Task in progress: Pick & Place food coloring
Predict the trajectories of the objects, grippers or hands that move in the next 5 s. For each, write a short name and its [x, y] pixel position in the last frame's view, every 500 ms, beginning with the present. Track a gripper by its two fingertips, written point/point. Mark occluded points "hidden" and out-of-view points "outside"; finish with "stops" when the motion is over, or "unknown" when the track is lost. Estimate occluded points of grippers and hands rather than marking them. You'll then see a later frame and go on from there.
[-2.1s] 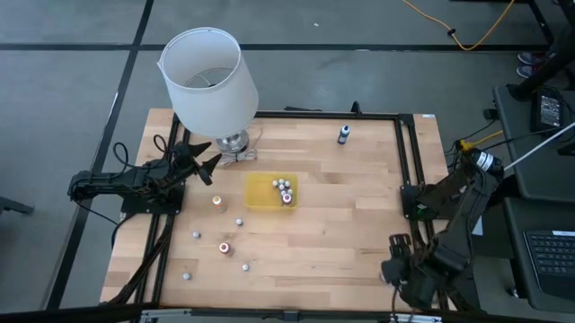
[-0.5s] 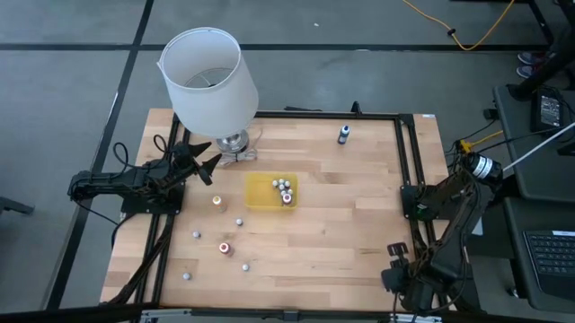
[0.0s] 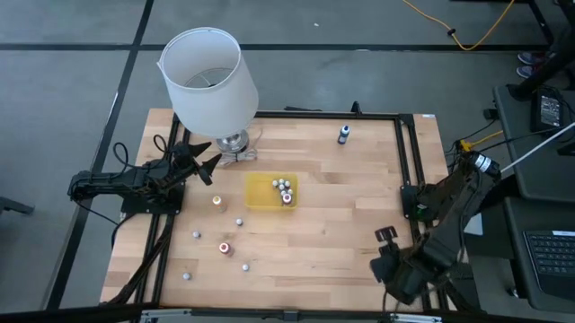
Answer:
green food coloring bottle: hidden [333, 232] [290, 199] hidden hidden hidden hidden hidden [279, 202] stops
robot's right gripper: [384, 270]/[381, 261] [343, 236]/[342, 227] [301, 203]/[301, 194] [273, 194]/[273, 186] [275, 199]/[275, 191] [281, 205]/[281, 198] [281, 208]/[280, 197] [276, 185]/[279, 174] [287, 153]/[295, 138] [317, 121]/[329, 111] [330, 123]/[343, 117]

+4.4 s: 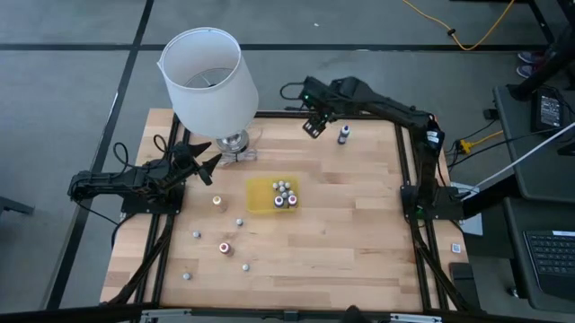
blue food coloring bottle: [343, 135] [343, 135] [343, 135] [343, 135] [343, 135] [342, 135] hidden hidden [283, 178] [263, 180] [260, 188]
robot's right gripper: [317, 124]/[328, 113] [328, 121]/[341, 114] [337, 130]/[350, 125] [338, 134]/[351, 129] [341, 132]/[347, 130] [340, 130]/[345, 127] [332, 144]/[336, 138] [309, 169]/[311, 162] [288, 176]/[290, 169] [263, 179]/[265, 172] [264, 194]/[265, 187]

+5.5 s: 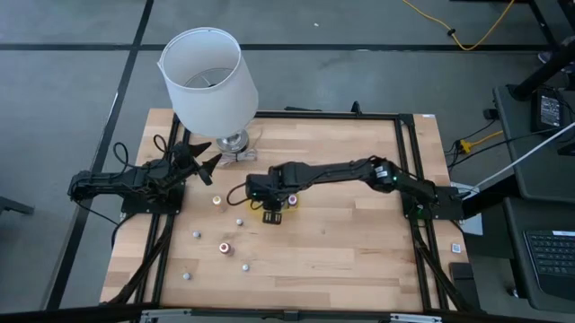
robot's right gripper: [268, 205]/[269, 198] [269, 209]/[270, 197] [268, 195]/[270, 181] [270, 182]/[273, 167] [308, 182]/[310, 166] [337, 162]/[344, 149] [355, 153]/[362, 143] [363, 149]/[372, 140] [369, 145]/[378, 137] stops

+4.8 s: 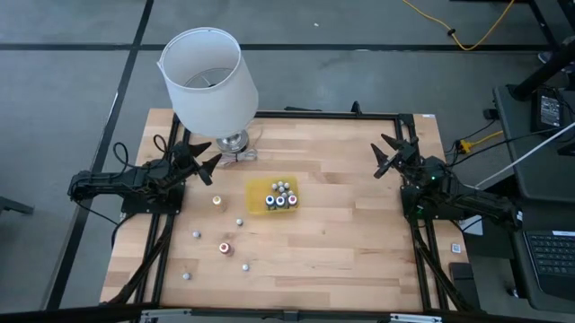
robot's left gripper: [212, 143]/[221, 154] [212, 143]/[221, 154] [212, 143]/[221, 154] [215, 146]/[223, 157] [219, 147]/[225, 161] [247, 163]/[251, 182] [256, 177]/[261, 198] [239, 198]/[244, 218] [239, 204]/[244, 223] [238, 208]/[242, 226] [238, 215]/[242, 233]

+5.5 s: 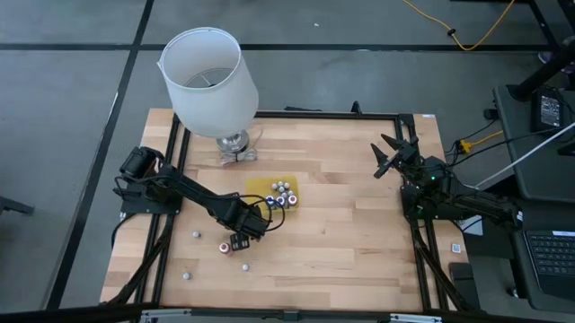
robot's left gripper: [239, 216]/[243, 232] [240, 218]/[242, 229] [240, 221]/[241, 228] [239, 221]/[239, 222] [242, 223]/[244, 227] [243, 219]/[248, 230] [241, 220]/[245, 232] [241, 224]/[242, 228] [241, 223]/[242, 227] [239, 208]/[240, 210] [257, 187]/[258, 190]

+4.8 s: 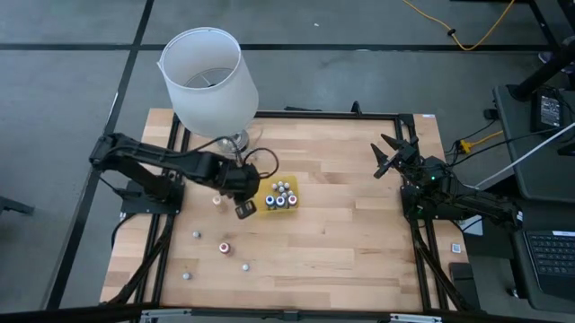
robot's left gripper: [250, 192]/[251, 194] [268, 182]/[268, 185] [265, 180]/[264, 183] [266, 187]/[265, 190] [269, 186]/[267, 189] [269, 185]/[267, 191] [266, 181]/[263, 190] [265, 171]/[263, 186] [239, 180]/[246, 198] [232, 219]/[236, 237] [244, 238]/[244, 256]

